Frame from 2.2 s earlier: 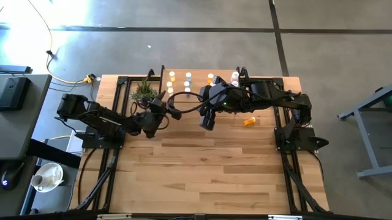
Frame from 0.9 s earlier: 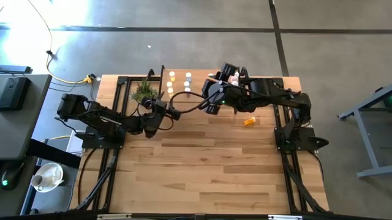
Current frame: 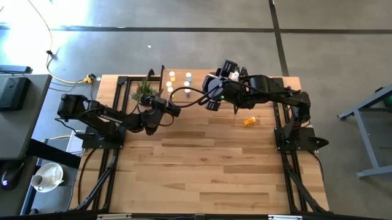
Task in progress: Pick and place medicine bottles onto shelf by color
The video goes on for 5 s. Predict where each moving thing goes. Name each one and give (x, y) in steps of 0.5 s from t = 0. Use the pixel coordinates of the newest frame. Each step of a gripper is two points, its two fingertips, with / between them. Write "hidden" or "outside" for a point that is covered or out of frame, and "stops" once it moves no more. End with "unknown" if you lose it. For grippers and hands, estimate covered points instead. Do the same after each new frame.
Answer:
robot's left gripper: (164, 89)/(172, 93) (162, 91)/(170, 94) (163, 94)/(171, 98) (162, 97)/(168, 104) (170, 107)/(173, 115) stops
robot's right gripper: (207, 84)/(211, 74) (207, 84)/(211, 74) (209, 83)/(214, 73) (223, 85)/(229, 76) (240, 96)/(247, 89) (256, 108)/(263, 104) (254, 124)/(262, 121) (247, 132)/(251, 125) (239, 133)/(241, 126) (240, 128)/(240, 121) (247, 127)/(246, 120)

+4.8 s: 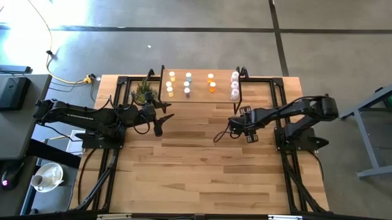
orange medicine bottle: hidden hidden hidden hidden hidden (201, 126) (190, 112) (185, 104) (184, 104) (185, 114) (185, 122)
robot's left gripper: (172, 105)/(175, 114) (172, 105)/(174, 114) (172, 106)/(174, 115) (171, 106)/(174, 115) (173, 110)/(175, 119) (182, 120)/(182, 129) (181, 117)/(183, 124) (181, 111)/(183, 116) (182, 107)/(183, 111) (187, 114)/(187, 117) (188, 119)/(189, 121)
robot's right gripper: (247, 129)/(245, 121) (249, 126)/(247, 119) (247, 125)/(246, 122) (234, 132)/(235, 129) (211, 130)/(212, 128) (195, 123)/(197, 123) (188, 107)/(189, 106) (183, 98)/(185, 98) (183, 98)/(184, 98) (183, 109)/(184, 109) (184, 118)/(185, 117)

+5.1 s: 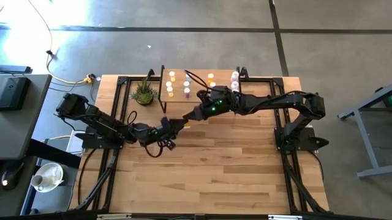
orange medicine bottle: (186, 123) (186, 123) (185, 120) (184, 118) (184, 116) (185, 115) (185, 115) (186, 116) (189, 111) (200, 95) (218, 73)
robot's left gripper: (188, 120)/(189, 122) (189, 122)/(189, 123) (188, 121)/(188, 122) (185, 116)/(187, 119) (185, 111)/(187, 115) (187, 112)/(189, 116) (187, 112)/(189, 116) (187, 112)/(189, 116) (185, 109)/(189, 117) (178, 106)/(183, 114) (185, 114)/(187, 123)
robot's right gripper: (184, 118)/(185, 118) (184, 119)/(185, 119) (185, 115)/(186, 112) (192, 115)/(191, 106) (186, 122)/(185, 112) (184, 119)/(184, 109) (184, 118)/(184, 112) (184, 118)/(184, 113) (185, 112)/(186, 108) (198, 94)/(199, 89) (215, 73)/(217, 69)

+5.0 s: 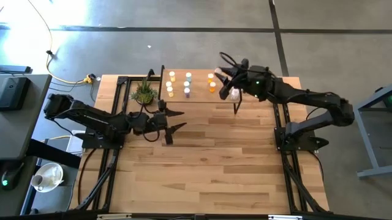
orange medicine bottle: (218, 73) (216, 81) (214, 88) (212, 96) stops
robot's right gripper: (215, 73)/(217, 69) (213, 88)/(215, 85) (210, 97)/(213, 94) (209, 95)/(212, 93) (209, 96)/(211, 93) (208, 95)/(210, 92) (209, 95)/(212, 93) (209, 96)/(212, 94) (210, 95)/(213, 93) (209, 95)/(214, 92) (209, 93)/(215, 89)

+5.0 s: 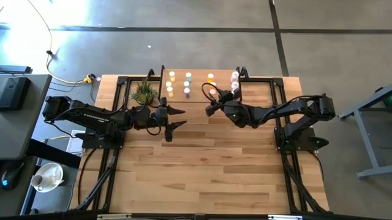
robot's left gripper: (185, 112)/(187, 121) (177, 106)/(180, 114) (161, 85)/(166, 93) (150, 74)/(157, 80) (156, 79)/(162, 85) (158, 79)/(164, 84) (159, 81)/(166, 86) (161, 81)/(167, 87) (162, 82)/(168, 87) (159, 78)/(165, 84) (167, 97)/(168, 104)
robot's right gripper: (209, 93)/(215, 89) (210, 94)/(217, 89) (215, 94)/(221, 89) (215, 95)/(221, 90) (215, 95)/(221, 90) (214, 95)/(221, 90) (214, 95)/(221, 90) (214, 95)/(221, 90) (213, 97)/(219, 91) (217, 96)/(222, 90) (224, 105)/(227, 97)

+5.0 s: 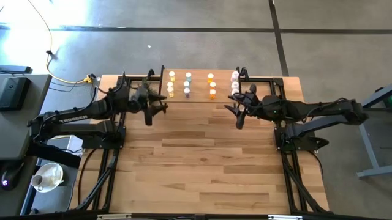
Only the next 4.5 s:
robot's left gripper: (167, 97)/(168, 104) (166, 111)/(167, 118) (163, 117)/(163, 125) (161, 117)/(162, 124) (160, 112)/(162, 120) stops
robot's right gripper: (224, 105)/(227, 97) (228, 116)/(230, 108) (232, 121)/(235, 114) (237, 123)/(239, 117) (241, 119)/(243, 112) stops

